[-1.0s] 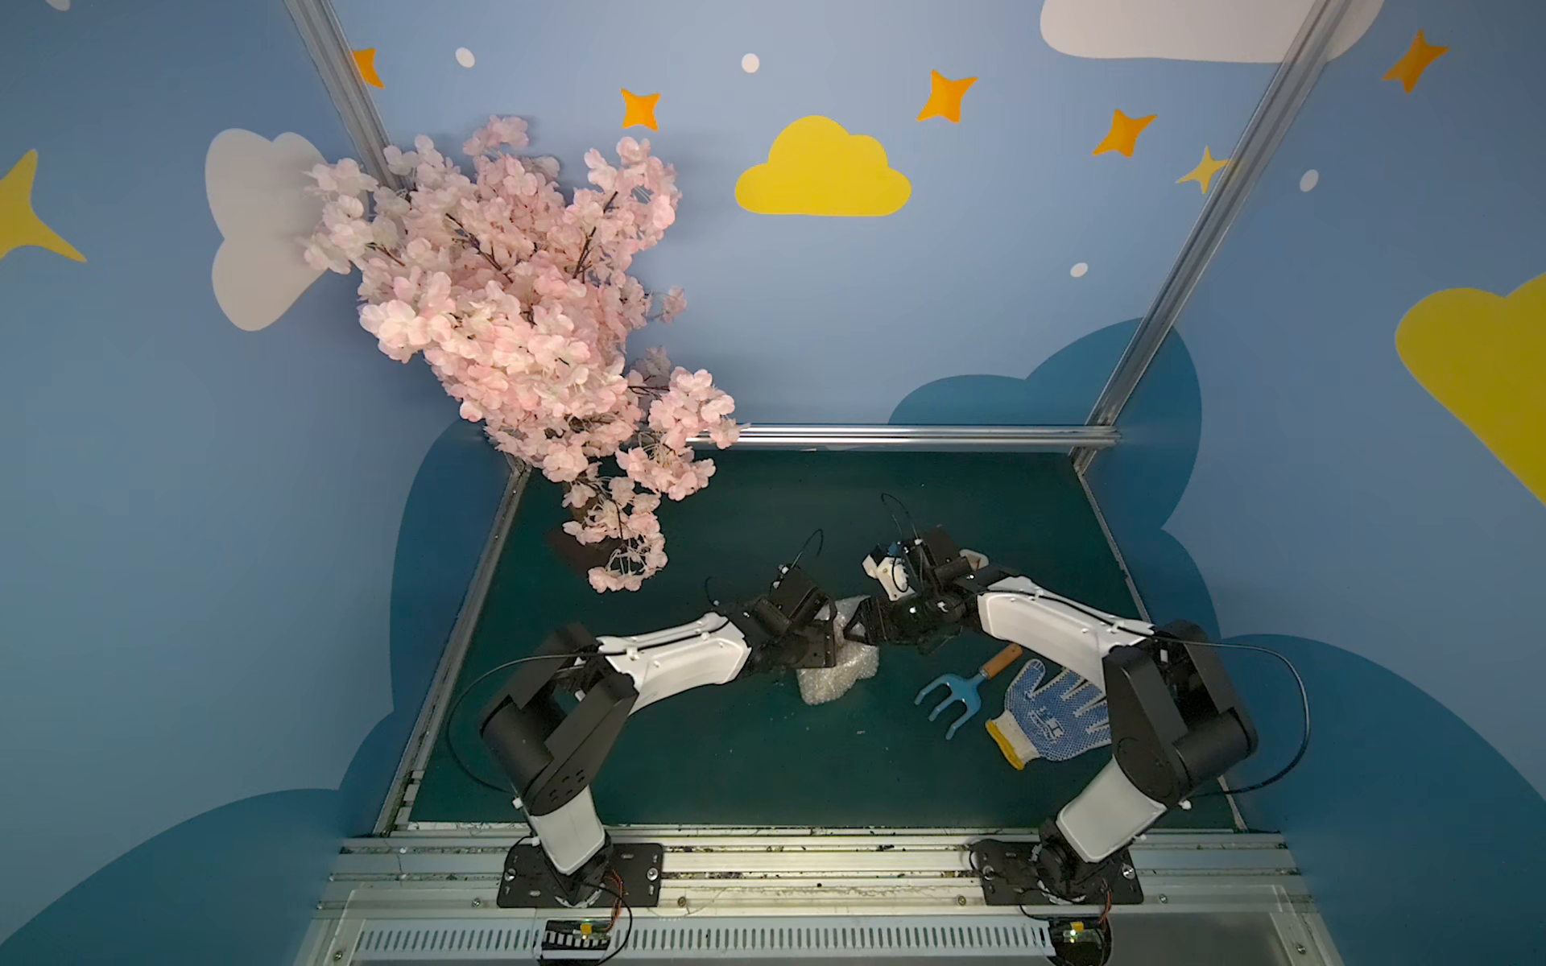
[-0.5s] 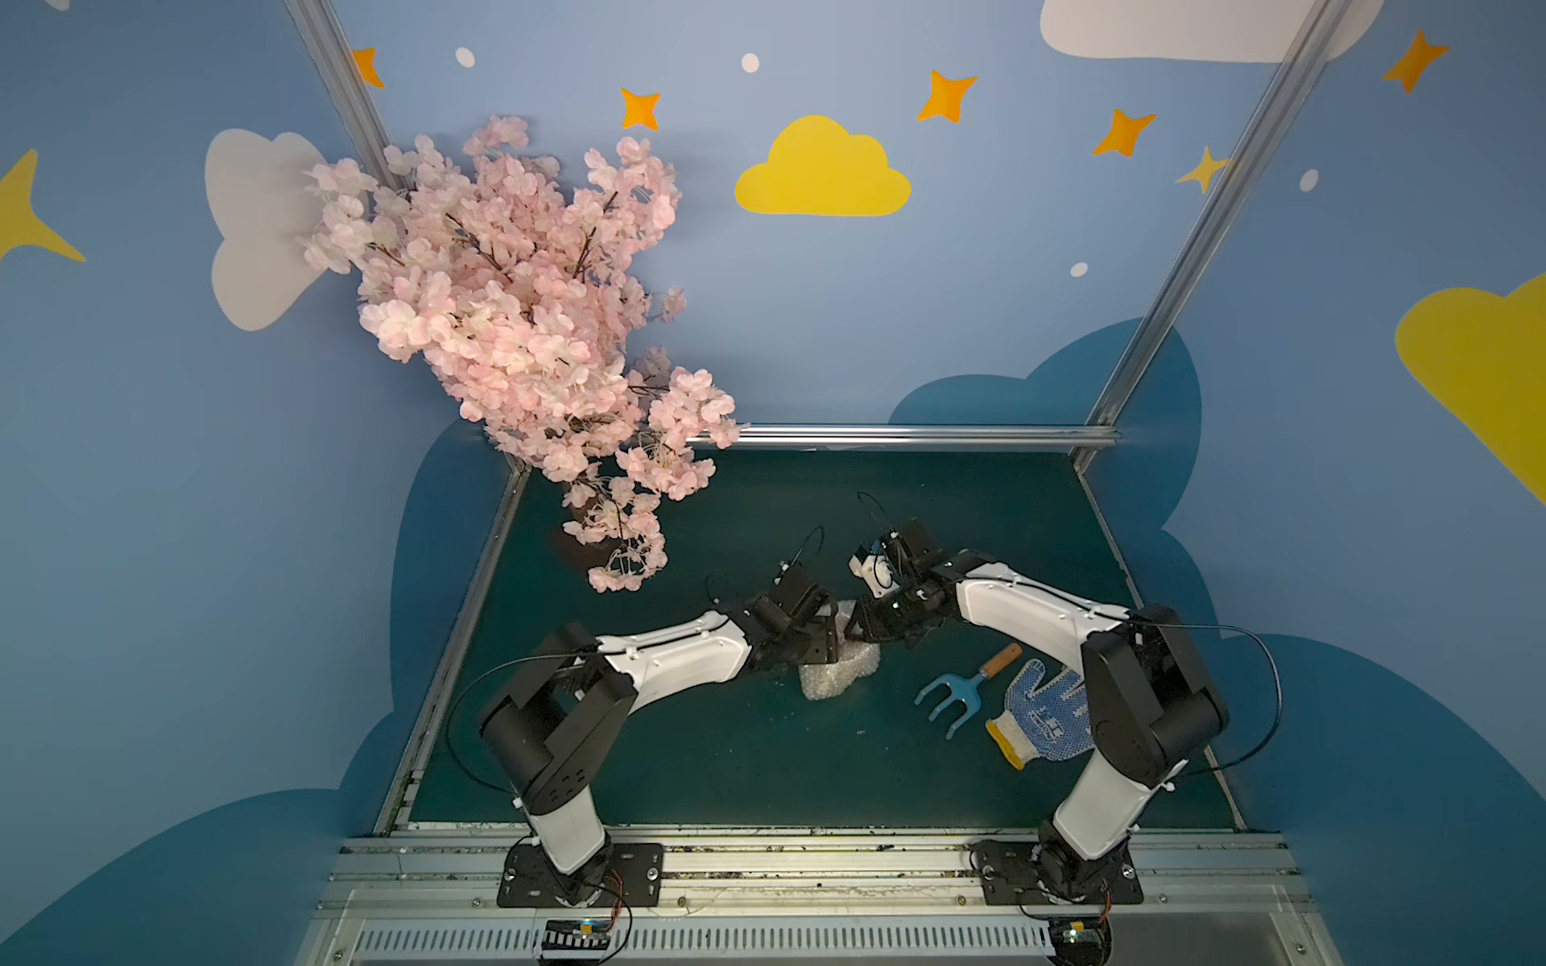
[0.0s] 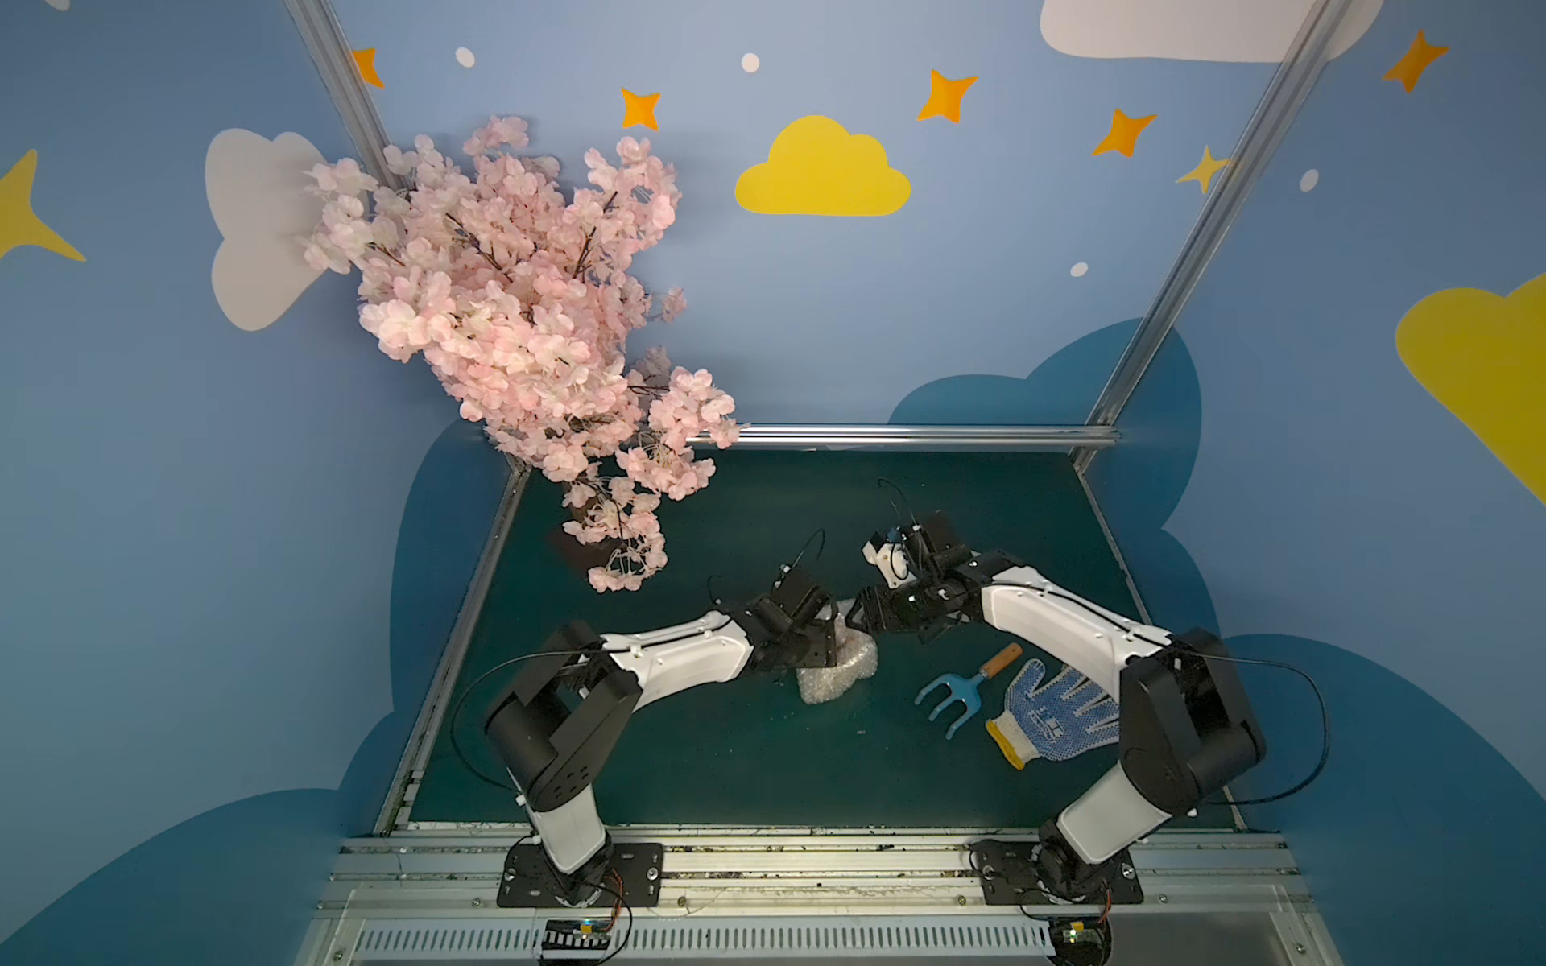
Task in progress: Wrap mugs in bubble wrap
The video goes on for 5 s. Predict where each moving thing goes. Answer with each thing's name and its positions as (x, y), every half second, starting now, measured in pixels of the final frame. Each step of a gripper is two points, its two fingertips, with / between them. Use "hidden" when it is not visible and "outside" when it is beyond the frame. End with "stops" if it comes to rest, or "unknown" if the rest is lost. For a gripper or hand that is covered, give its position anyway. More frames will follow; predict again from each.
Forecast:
left gripper: (833, 633)/(836, 659) (833, 633)/(836, 659) (833, 633)/(836, 659) (833, 633)/(836, 659) (833, 633)/(836, 659) (833, 633)/(836, 659) (833, 633)/(836, 659) (818, 629)/(819, 659) (750, 629)/(754, 662) (644, 630)/(655, 668) (643, 609)/(649, 638)
right gripper: (846, 618)/(850, 628) (841, 618)/(846, 628) (839, 611)/(847, 619) (849, 600)/(858, 611) (854, 614)/(861, 625) (851, 646)/(856, 656) (853, 650)/(858, 659) (898, 619)/(909, 644) (944, 602)/(950, 634) (989, 597)/(982, 627) (988, 598)/(980, 622)

